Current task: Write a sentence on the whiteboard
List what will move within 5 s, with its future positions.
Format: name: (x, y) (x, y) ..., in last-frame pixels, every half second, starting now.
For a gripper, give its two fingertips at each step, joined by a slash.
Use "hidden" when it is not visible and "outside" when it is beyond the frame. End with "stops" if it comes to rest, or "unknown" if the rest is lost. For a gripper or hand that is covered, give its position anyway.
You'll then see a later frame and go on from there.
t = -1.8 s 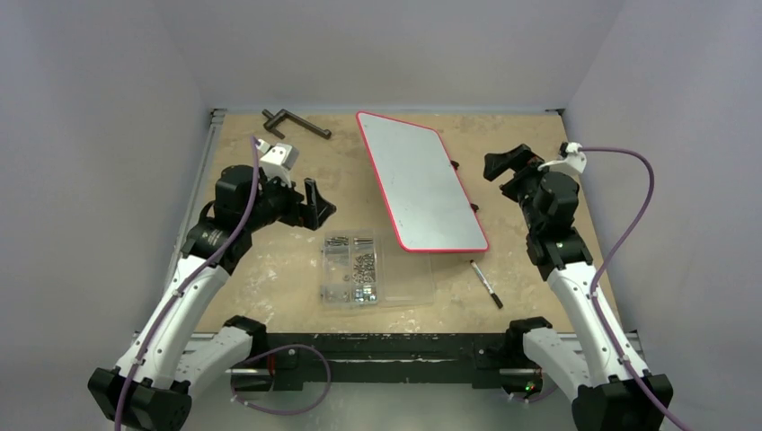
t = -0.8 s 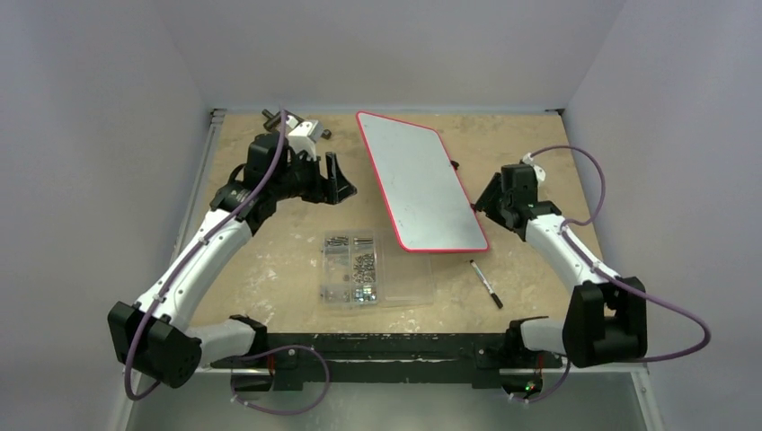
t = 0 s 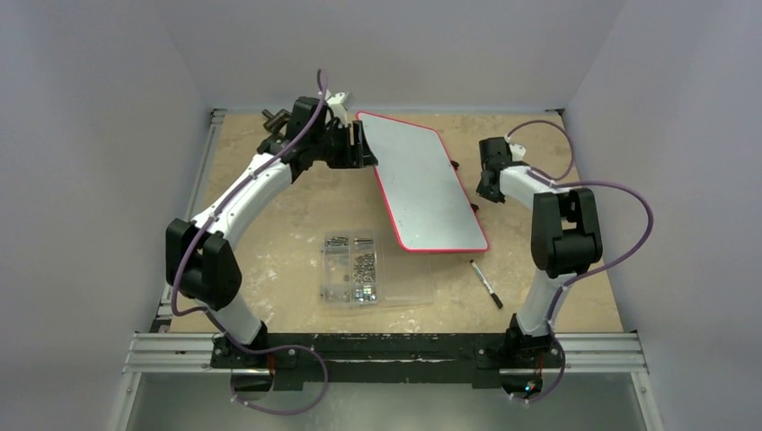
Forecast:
red-framed whiteboard: (421, 186) (421, 187) (400, 183) (378, 177) (366, 175) (366, 185) (369, 193) (372, 201) stops
clear plastic box of screws: (376, 269) (376, 269) (376, 269) (370, 269) (357, 271) (344, 276) (338, 280) (332, 283) stops
robot's left gripper: (362, 162)/(376, 162) (370, 160)/(383, 159) (373, 148)/(388, 148) (364, 134)/(380, 135) (360, 133)/(376, 134) (366, 149)/(381, 151) (374, 156)/(389, 160) (378, 172)/(400, 175) (378, 162)/(402, 165) (376, 148)/(400, 154) (374, 149)/(399, 156)
robot's right gripper: (489, 196)/(489, 196) (480, 207)/(480, 207) (449, 211)/(449, 211) (412, 219)/(412, 219) (399, 225)/(399, 225) (391, 252)/(391, 252) (391, 265)/(391, 265) (390, 249)/(411, 244) (414, 241)/(441, 239) (435, 242)/(464, 245) (436, 243)/(464, 246)

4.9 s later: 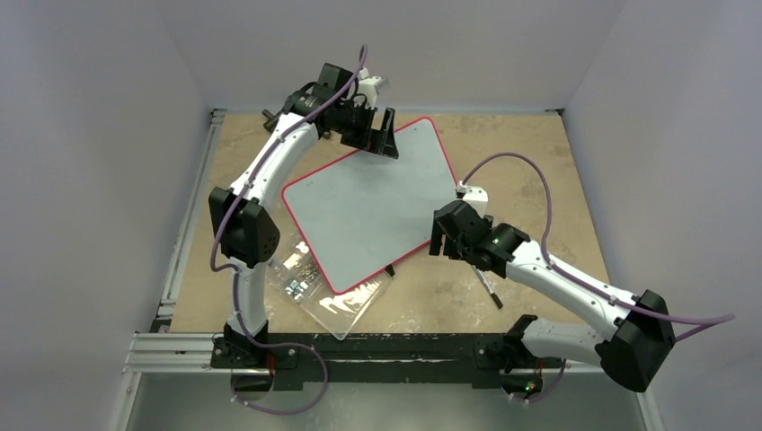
robot's left gripper: (374, 149)/(399, 156) (375, 155)/(400, 161) (374, 139)/(400, 145) (352, 132)/(381, 142) (343, 151)/(371, 161) (336, 158)/(365, 168) (373, 216)/(398, 234) (441, 256)/(447, 289) (474, 274)/(467, 304) (483, 281)/(478, 295) (477, 293)/(477, 293)
robot's right gripper: (436, 243)/(464, 246) (436, 245)/(465, 247) (453, 245)/(483, 256) (471, 258)/(494, 276) (465, 259)/(483, 275) (449, 257)/(466, 269) (462, 217)/(490, 234) (501, 136)/(531, 159) (501, 133)/(533, 153) (496, 136)/(529, 153) (490, 141)/(524, 156)

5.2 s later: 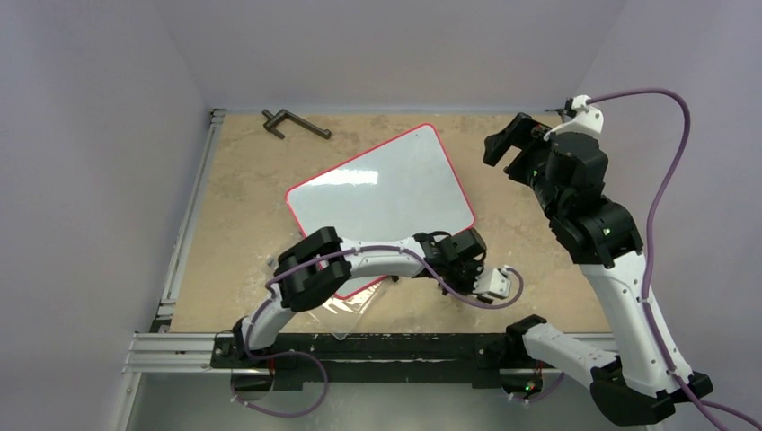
white marker pen: (468, 286) (465, 233) (443, 179) (412, 146) (401, 132) (406, 136) (406, 143) (390, 161) (384, 161) (382, 169) (380, 178)
black marker cap: (483, 298) (482, 225) (451, 155) (411, 117) (396, 100) (401, 106) (398, 115) (376, 136) (371, 141) (367, 151) (365, 163)
robot's left gripper: (468, 294)/(468, 294) (472, 232)/(472, 232) (441, 178)/(441, 178) (403, 139)/(403, 139) (398, 131)/(398, 131) (408, 136)/(408, 136) (385, 145)/(394, 156) (334, 130)/(359, 137) (358, 165)/(379, 165) (354, 158)/(369, 156) (365, 165)/(375, 163)
robot's right gripper: (489, 137)/(523, 152) (490, 107)/(522, 115) (475, 118)/(500, 113) (437, 146)/(450, 136) (414, 165)/(417, 154) (407, 164)/(407, 160) (406, 170)/(406, 170) (397, 181)/(398, 181) (394, 182)/(394, 182) (395, 188)/(395, 187) (392, 193)/(392, 193)

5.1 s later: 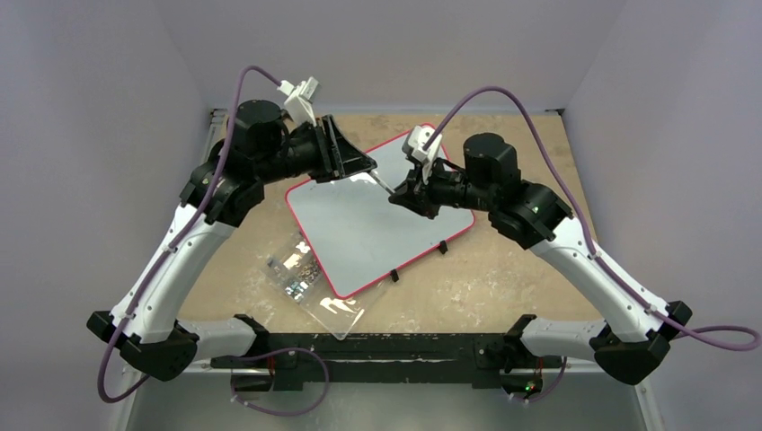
white marker pen: (380, 181) (376, 180) (370, 172) (370, 153) (373, 145) (374, 142) (375, 142) (376, 143) (377, 146) stops
black marker cap: (364, 167) (358, 168) (344, 161) (340, 147) (343, 140) (345, 138) (347, 139) (348, 140) (350, 143) stops
robot's left gripper: (367, 165)/(374, 163) (368, 164)/(369, 163) (347, 152)/(348, 152) (345, 139)/(346, 139) (349, 133)/(349, 132) (353, 132)/(353, 131) (354, 132)/(355, 131) (355, 132)/(355, 132) (356, 136)/(356, 135) stops
robot's right gripper: (391, 196)/(391, 195) (387, 201)/(392, 190) (391, 179)/(407, 163) (397, 163)/(391, 155) (392, 156)/(388, 152) (386, 153)/(384, 150) (382, 154)/(381, 153) (379, 152)/(379, 151) (377, 154)/(376, 153) (371, 157)/(371, 156) (370, 158)/(370, 157)

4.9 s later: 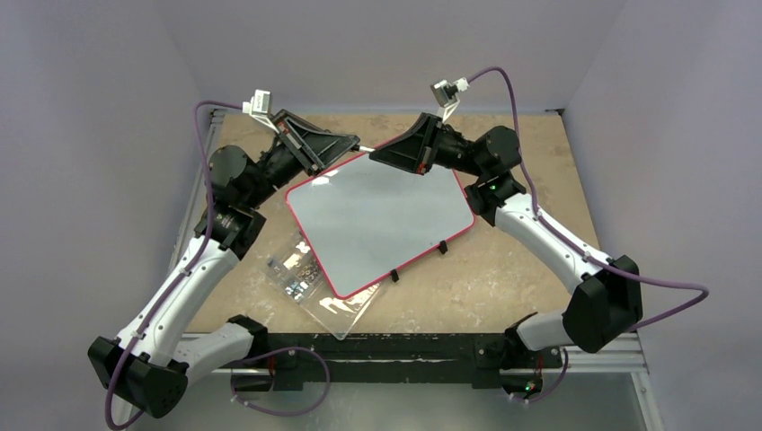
white marker pen: (379, 151) (379, 157) (374, 157) (374, 157) (375, 157) (375, 157) (376, 156) (376, 156) (379, 160) (388, 169) (413, 158)
black marker cap: (350, 146) (350, 152) (345, 151) (345, 151) (346, 152) (346, 152) (348, 151) (348, 152) (350, 155) (355, 161) (366, 160)
robot's left gripper: (356, 140)/(357, 139) (356, 146)/(358, 143) (349, 143)/(351, 141) (348, 144)/(350, 143) (350, 146)/(351, 145) (351, 146)/(351, 145) (351, 146)/(352, 145) (352, 146)/(352, 146) (352, 148)/(352, 148) (359, 156)/(359, 155) (351, 139)/(352, 138)
robot's right gripper: (371, 158)/(370, 157) (367, 162)/(367, 161) (368, 162)/(368, 161) (369, 162)/(369, 161) (369, 162)/(369, 161) (370, 161)/(369, 161) (370, 161)/(370, 159) (371, 160)/(371, 160) (371, 163)/(371, 163) (384, 173)/(383, 172) (413, 167)/(413, 166)

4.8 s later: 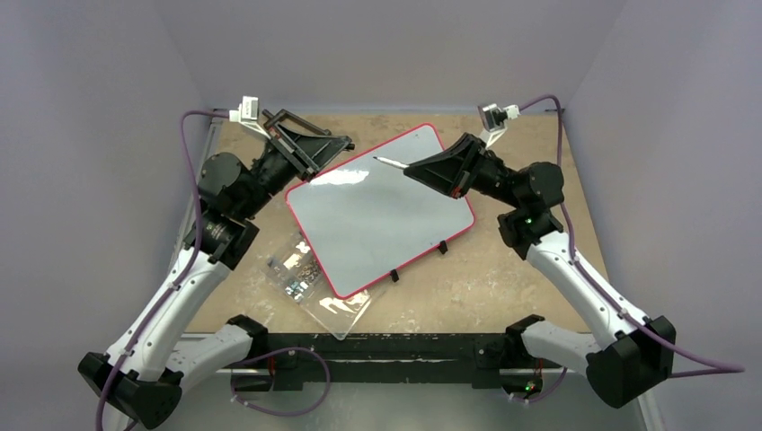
white marker pen: (400, 166) (434, 147) (464, 131) (475, 133) (480, 135) (478, 136) (479, 134) (480, 133) (476, 135) (468, 143) (454, 148)
black marker cap: (345, 145) (397, 181) (448, 217) (465, 244) (471, 264) (469, 270) stops
robot's left gripper: (347, 139)/(347, 139) (386, 161)/(387, 160) (449, 212)/(450, 212) (472, 249)/(474, 249) (475, 259)/(479, 261) (469, 260)/(480, 266) (459, 236)/(482, 254) (387, 181)/(412, 199) (307, 146)/(331, 149) (316, 147)/(333, 146) (324, 154)/(336, 151)
robot's right gripper: (406, 171)/(406, 171) (450, 145)/(450, 145) (466, 135)/(467, 135) (481, 137)/(482, 137) (480, 138)/(481, 138) (479, 139)/(480, 139) (478, 139)/(479, 139) (481, 135)/(482, 135) (477, 138)/(478, 138) (468, 145)/(469, 145) (454, 149)/(455, 149)

